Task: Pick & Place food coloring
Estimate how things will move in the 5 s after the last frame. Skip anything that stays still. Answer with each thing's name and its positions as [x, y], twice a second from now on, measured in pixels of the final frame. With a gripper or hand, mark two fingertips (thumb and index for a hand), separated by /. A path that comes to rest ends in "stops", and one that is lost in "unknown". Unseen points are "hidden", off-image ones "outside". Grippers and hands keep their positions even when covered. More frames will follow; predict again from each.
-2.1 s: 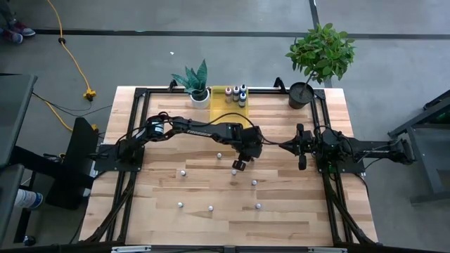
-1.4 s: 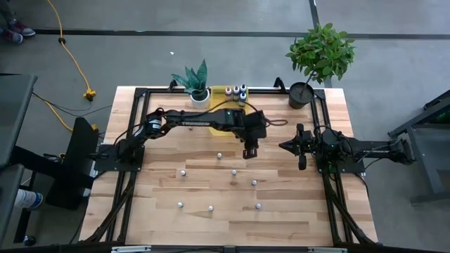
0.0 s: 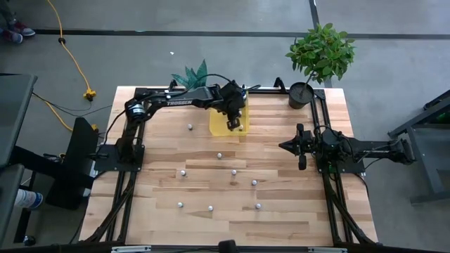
robot's left gripper: [239, 112]/[240, 115] [239, 114]/[240, 116] [240, 114]/[241, 117] [240, 114]/[240, 117] [239, 114]/[240, 118] [239, 113]/[240, 117] [239, 109]/[240, 113] [234, 101]/[236, 107] [199, 98]/[204, 114] [181, 109]/[187, 123] [182, 124]/[192, 135]

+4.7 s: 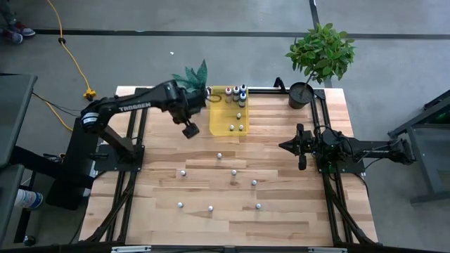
robot's left gripper: [181, 118]/[190, 130] [183, 124]/[193, 134] [184, 122]/[195, 131] [183, 118]/[193, 127] [185, 121]/[192, 127] [185, 123]/[191, 129] [187, 122]/[193, 128] [188, 124]/[191, 127] [189, 125]/[190, 126] [189, 126]/[190, 127] [194, 122]/[195, 123]

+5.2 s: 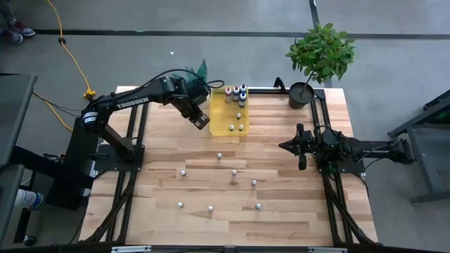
small white-capped food coloring bottle: hidden hidden hidden hidden [228, 115] [224, 112] [221, 110] stops
hand on the right: outside outside outside outside [247, 252]/[243, 251] [244, 245]/[238, 244] [241, 239]/[236, 238] [240, 237]/[235, 237] [240, 238]/[235, 237] [240, 239]/[235, 239] [240, 244]/[235, 243]
robot's left gripper: [198, 117]/[199, 118] [210, 108]/[211, 109] [220, 112]/[221, 113] [226, 115]/[227, 115] [226, 112]/[228, 112] [224, 109]/[225, 109] [220, 107]/[221, 107] [220, 107]/[221, 107] [218, 107]/[224, 108] [220, 103]/[227, 104] [221, 100]/[228, 101]

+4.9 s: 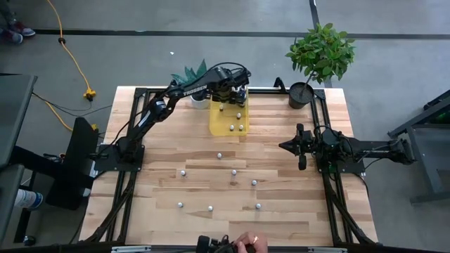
hand on the right: [240, 243]/[234, 242] [245, 252]/[239, 250] outside outside outside outside outside outside outside outside outside
robot's left gripper: [221, 100]/[228, 101] [228, 93]/[236, 95] [230, 98]/[235, 104] [208, 113]/[212, 121] [186, 140]/[191, 146] [178, 156]/[183, 162] [178, 167]/[183, 174] [180, 169]/[184, 176] stops

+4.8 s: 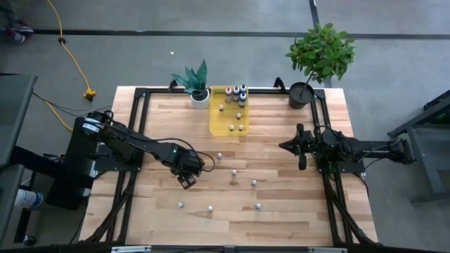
robot's left gripper: [181, 169]/[185, 175] [182, 172]/[183, 173] [183, 173]/[184, 174] [187, 160]/[188, 161] [201, 133]/[202, 134] [220, 115]/[221, 116] [224, 119]/[225, 119] [227, 111]/[227, 112] [227, 107]/[227, 108] stops

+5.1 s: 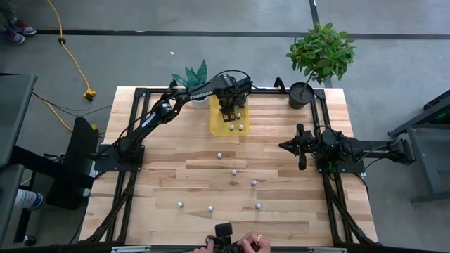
hand on the right: [244, 241]/[238, 242] [242, 243]/[236, 244] [250, 252]/[245, 252] outside outside outside outside outside outside outside outside
robot's left gripper: [226, 106]/[227, 110] [225, 99]/[226, 107] [228, 98]/[228, 107] [227, 122]/[222, 130] [209, 154]/[204, 163] [185, 171]/[188, 180] [177, 185]/[184, 191] [176, 198]/[184, 203] [177, 202]/[185, 207] [176, 202]/[184, 206] [179, 203]/[181, 205]

